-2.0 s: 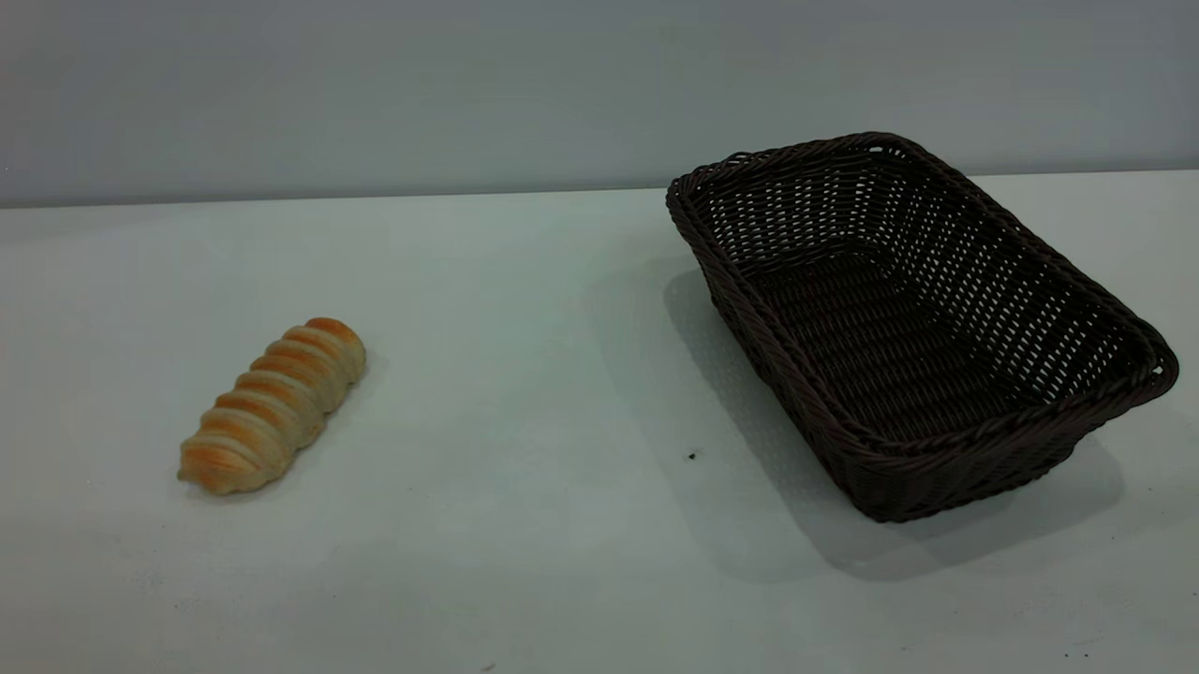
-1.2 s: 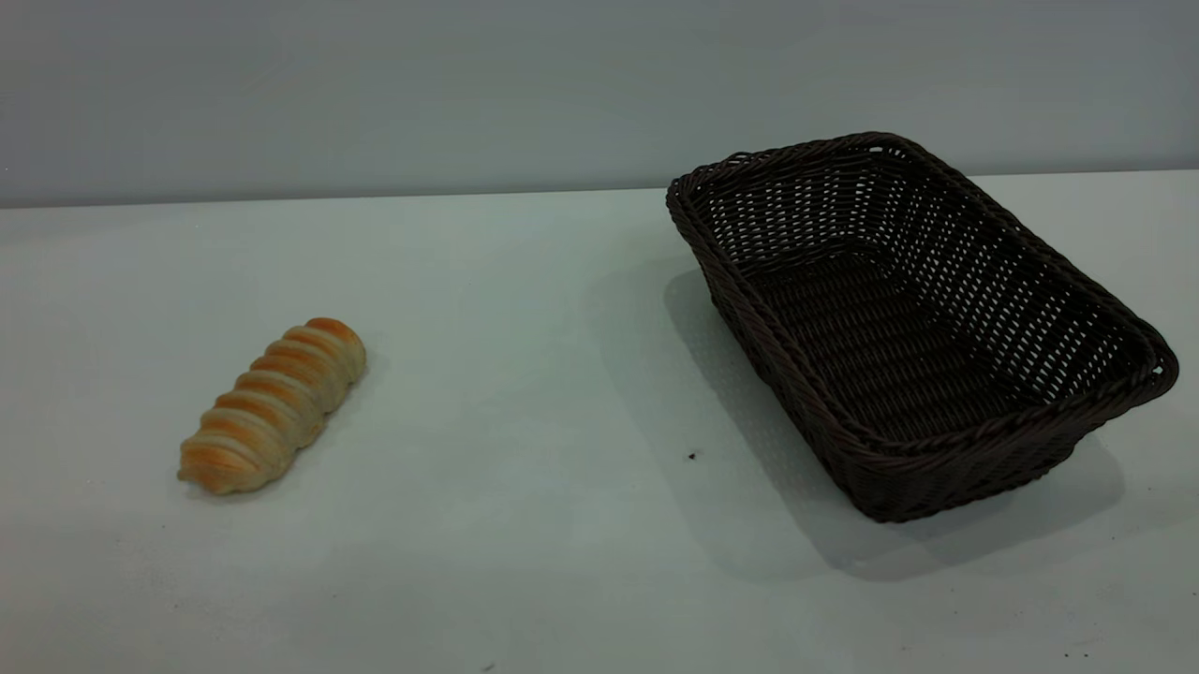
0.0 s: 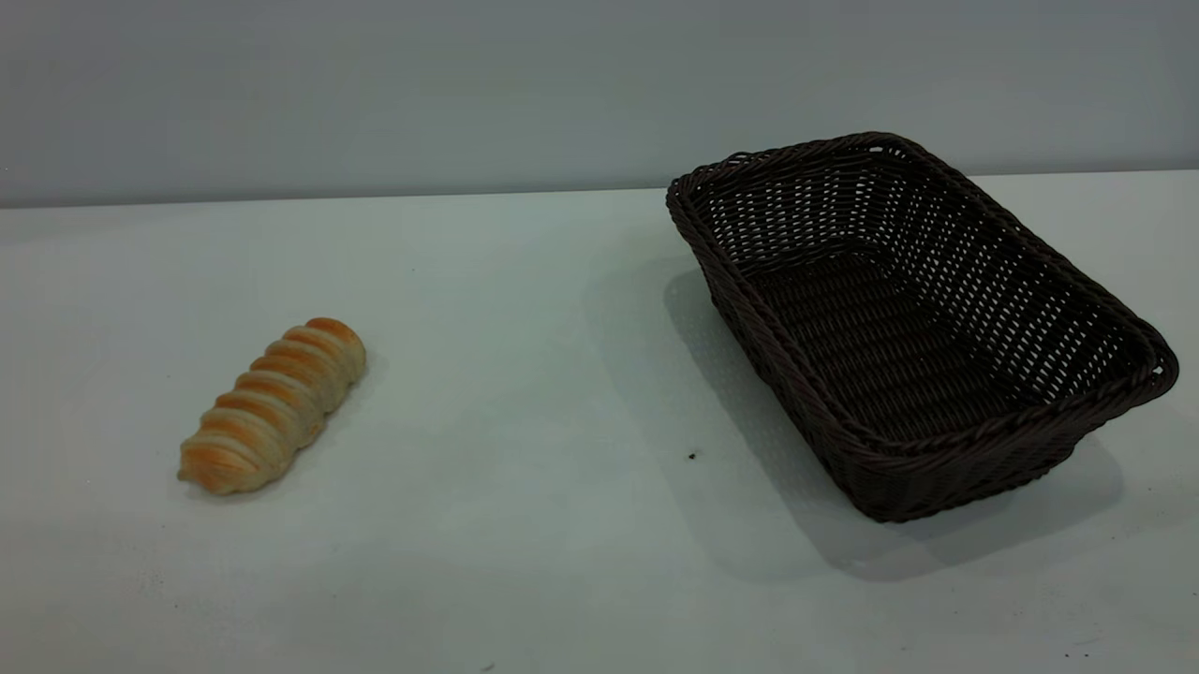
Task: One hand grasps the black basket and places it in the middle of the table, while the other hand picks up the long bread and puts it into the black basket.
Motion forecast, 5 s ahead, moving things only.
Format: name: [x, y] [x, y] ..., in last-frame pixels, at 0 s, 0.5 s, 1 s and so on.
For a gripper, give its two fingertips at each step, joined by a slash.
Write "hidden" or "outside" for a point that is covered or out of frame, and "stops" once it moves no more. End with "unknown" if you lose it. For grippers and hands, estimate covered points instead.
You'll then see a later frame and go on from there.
black wicker basket: [918, 326] [918, 326] [918, 326] [918, 326] [918, 326] [918, 326] [915, 324] [879, 307] [722, 282] [618, 360] [558, 422]
robot's right gripper: outside outside outside outside [1099, 334]/[1174, 399] [1057, 400]/[1119, 467] [978, 432]/[1027, 485] [993, 404]/[1034, 438] [914, 348]/[951, 370] [834, 388]/[870, 398] [762, 435]/[794, 442]

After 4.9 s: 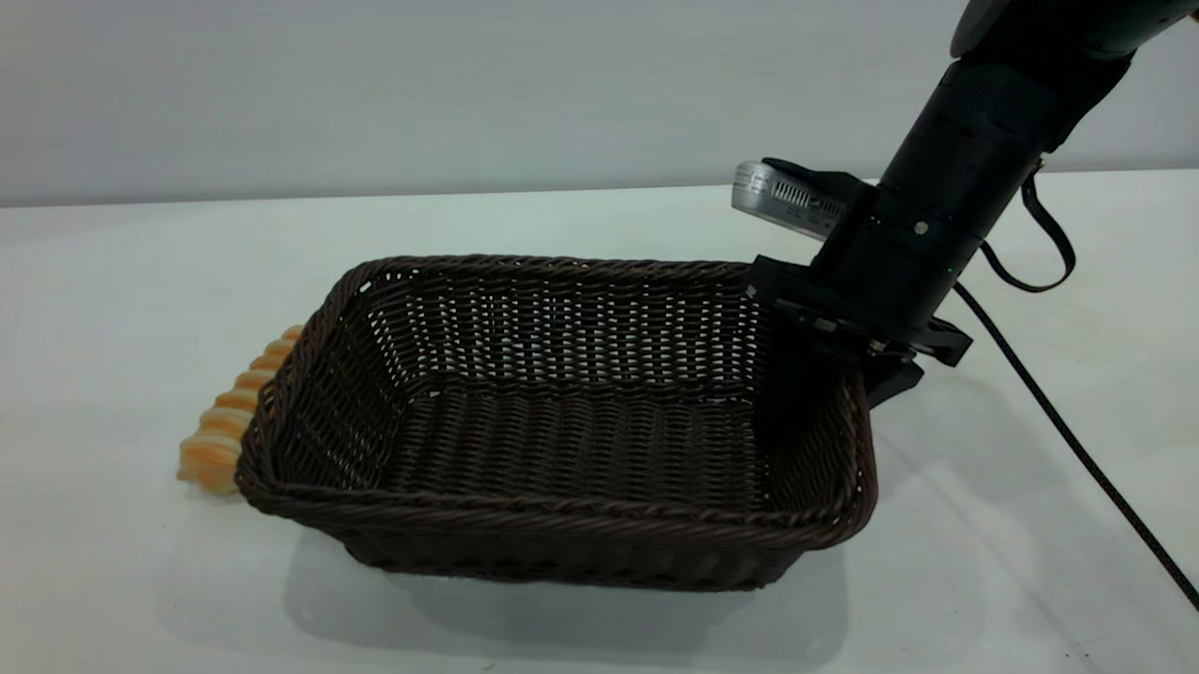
black wicker basket: [558, 423] [570, 414] [594, 405] stops
long ridged bread: [273, 406] [273, 406] [273, 406] [273, 406] [273, 406] [273, 406] [273, 406] [273, 406] [273, 409] [257, 358] [227, 208]
robot's left gripper: outside outside outside outside outside outside outside [85, 320]/[152, 346] [186, 396]/[244, 424] [216, 421]/[224, 425] [167, 195]/[175, 197]
robot's right gripper: [763, 432]/[796, 440] [767, 426]/[801, 433] [800, 323]/[844, 346] [876, 197]/[921, 215] [1088, 44]/[1144, 45] outside outside outside stops

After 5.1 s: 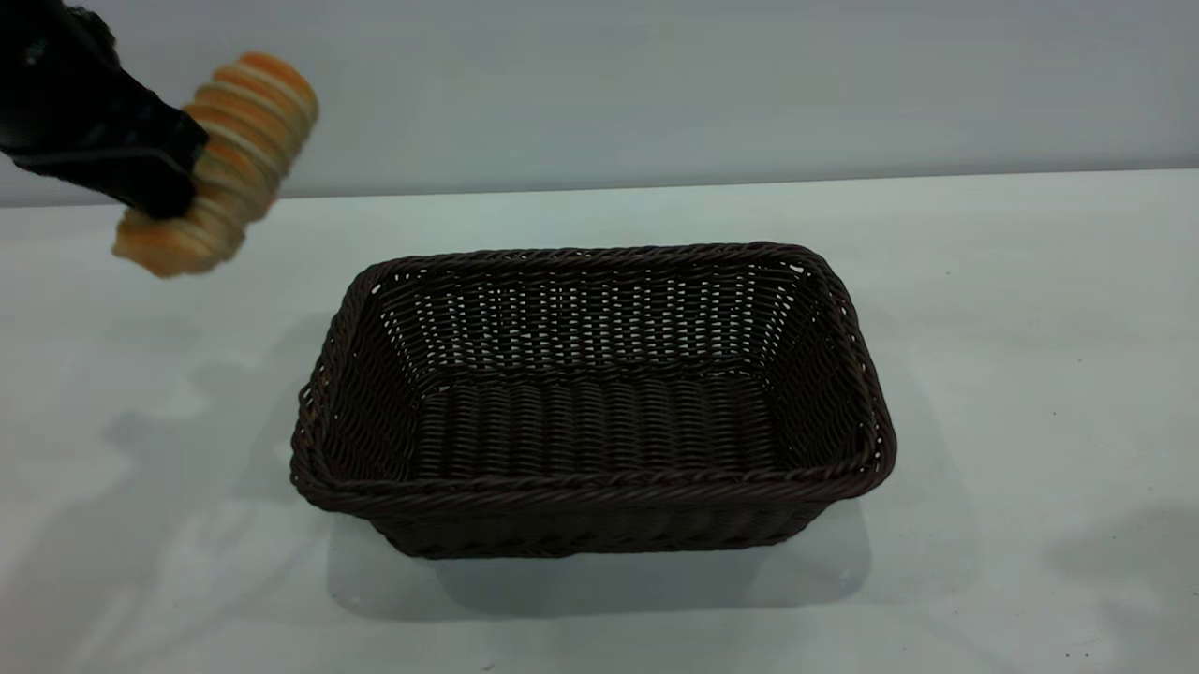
long ridged bread: [219, 165] [322, 260] [426, 355] [483, 410] stops
robot's left gripper: [172, 199]/[180, 202] [406, 266]/[412, 271] [454, 314]/[500, 336] [211, 45]/[289, 56] outside outside outside outside outside outside outside

